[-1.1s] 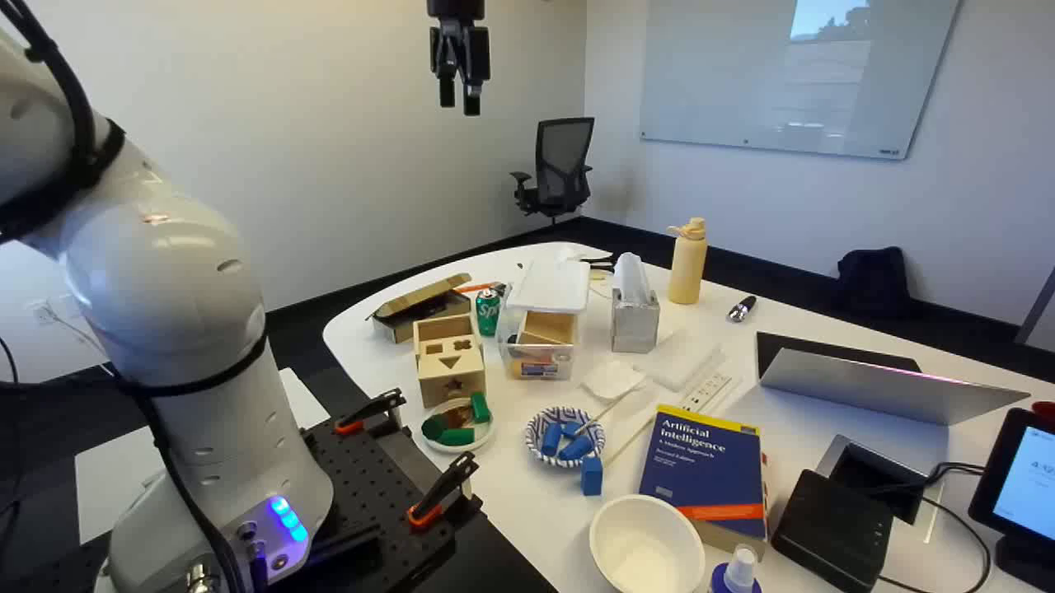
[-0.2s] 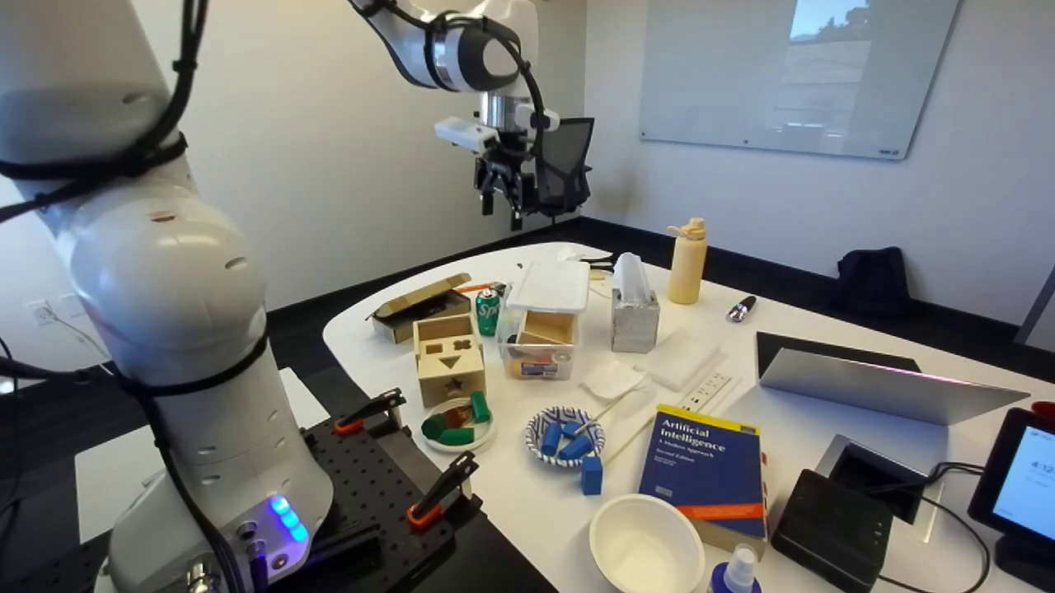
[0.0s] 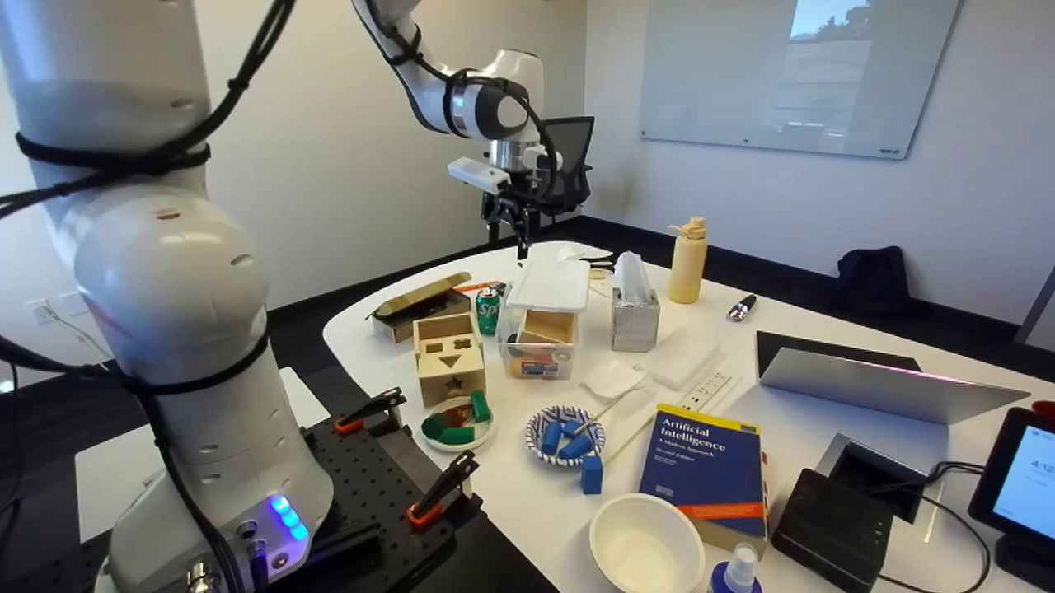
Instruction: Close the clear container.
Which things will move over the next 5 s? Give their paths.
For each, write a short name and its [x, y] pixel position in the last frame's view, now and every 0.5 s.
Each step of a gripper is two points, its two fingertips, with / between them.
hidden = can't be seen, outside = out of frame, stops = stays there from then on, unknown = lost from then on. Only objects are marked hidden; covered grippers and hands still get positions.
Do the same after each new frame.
gripper: [522, 259]/[495, 244] [534, 276]/[506, 265] [541, 286]/[513, 275] [546, 299]/[517, 288] [545, 301]/[518, 291] [545, 304]/[518, 294] [539, 313]/[511, 303] [538, 313]/[510, 303] [538, 317]/[510, 306] [542, 307]/[515, 295] [546, 308]/[522, 294]

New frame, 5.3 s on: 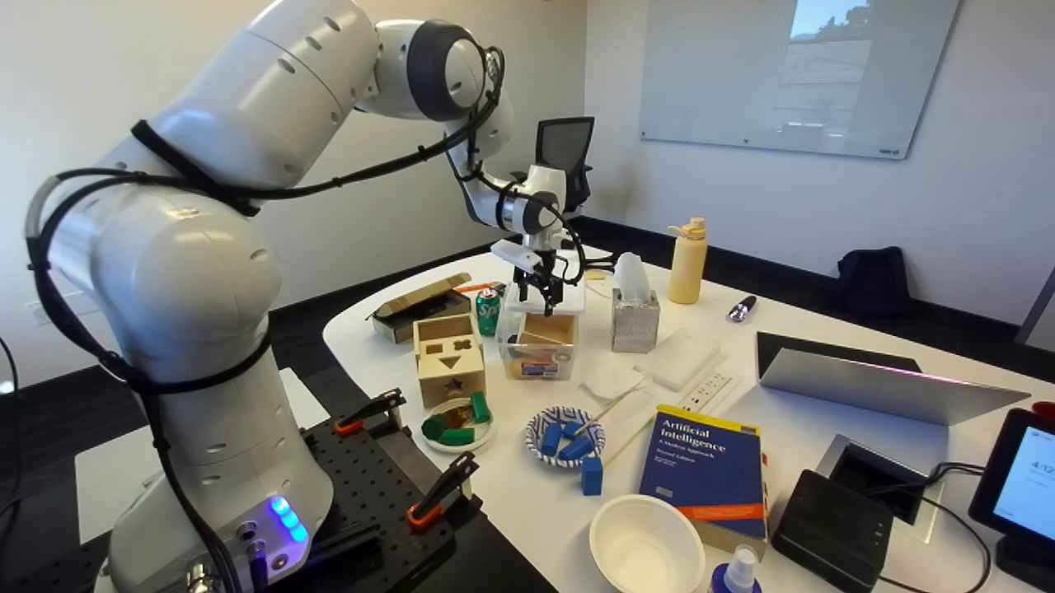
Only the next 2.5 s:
white container lid: [549, 285] [549, 286] [549, 290] [547, 298] [546, 305] [546, 308]
gripper: [547, 315]/[524, 301] [548, 319]/[525, 305] [545, 326]/[522, 312] [542, 335]/[519, 321] [533, 346]/[510, 331] [522, 353]/[500, 338]

